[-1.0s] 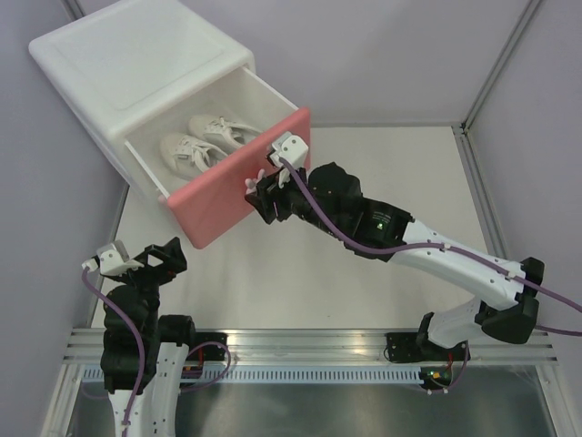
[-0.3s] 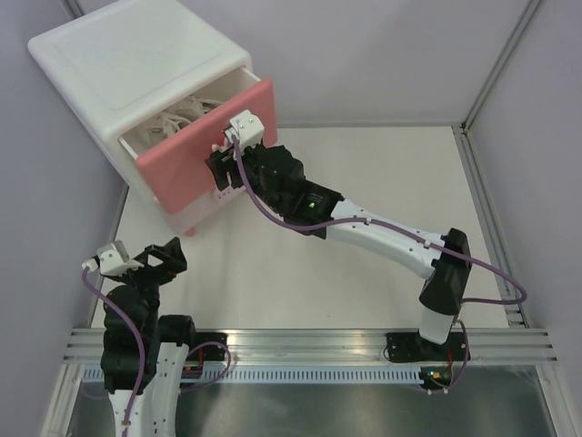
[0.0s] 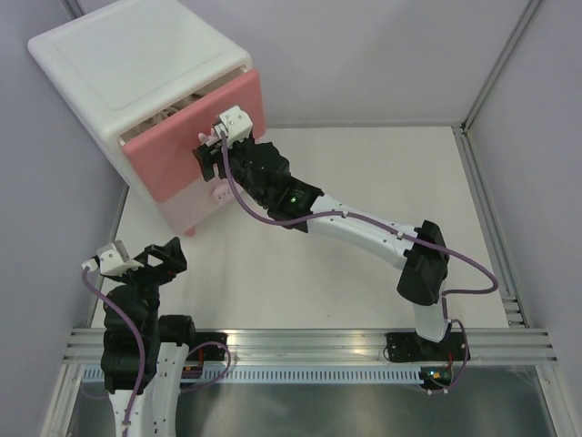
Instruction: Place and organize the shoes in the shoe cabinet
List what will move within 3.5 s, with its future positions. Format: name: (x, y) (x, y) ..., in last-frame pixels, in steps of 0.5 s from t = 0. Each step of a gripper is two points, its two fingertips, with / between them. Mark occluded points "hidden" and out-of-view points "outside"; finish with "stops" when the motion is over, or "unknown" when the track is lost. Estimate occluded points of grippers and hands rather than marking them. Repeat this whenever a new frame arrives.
robot's right gripper: (195, 149)/(223, 132) (188, 143)/(220, 125) (210, 153)/(243, 135) (284, 161)/(322, 147) (359, 203)/(397, 197) (380, 218)/(418, 217) (386, 218)/(424, 218) (388, 218)/(426, 218)

